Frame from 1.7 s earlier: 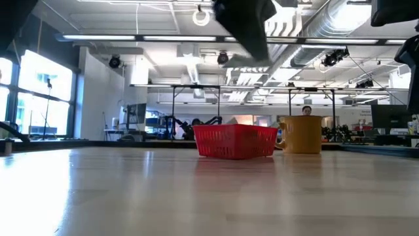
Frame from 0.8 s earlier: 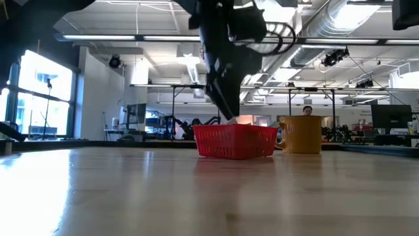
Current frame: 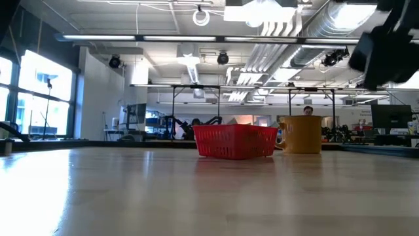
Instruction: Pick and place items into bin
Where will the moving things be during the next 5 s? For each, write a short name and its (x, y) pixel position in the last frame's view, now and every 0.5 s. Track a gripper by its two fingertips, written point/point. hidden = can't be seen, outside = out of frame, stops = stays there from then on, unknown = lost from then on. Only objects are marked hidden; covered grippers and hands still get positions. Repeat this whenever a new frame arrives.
robot's left gripper: outside outside outside outside (216, 16)/outside (195, 25)/outside (191, 37)/outside (167, 42)/(169, 7) (148, 4)/outside (129, 34)/outside (100, 81)/(92, 52)
robot's right gripper: (415, 15)/(374, 75) outside/(396, 11) outside outside outside outside/(318, 13) outside/(327, 29) (351, 4)/(329, 34) outside/(343, 8) (363, 1)/(337, 30) (346, 35)/(329, 60)

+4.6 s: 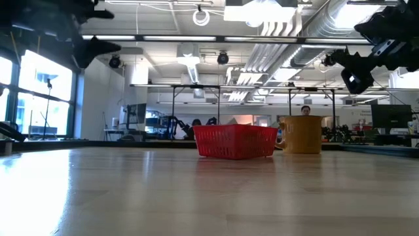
robot's left gripper: (124, 46)/(116, 11) (99, 87)/(90, 58) (97, 92)/(85, 64) (96, 92)/(85, 64) (104, 77)/(90, 45) (114, 47)/(96, 12) stops
robot's right gripper: (358, 24)/(335, 52) (347, 35)/(329, 60) (346, 35)/(329, 60) (346, 36)/(328, 61) (347, 27)/(328, 53) (352, 1)/(330, 29) (345, 16)/(327, 42) stops

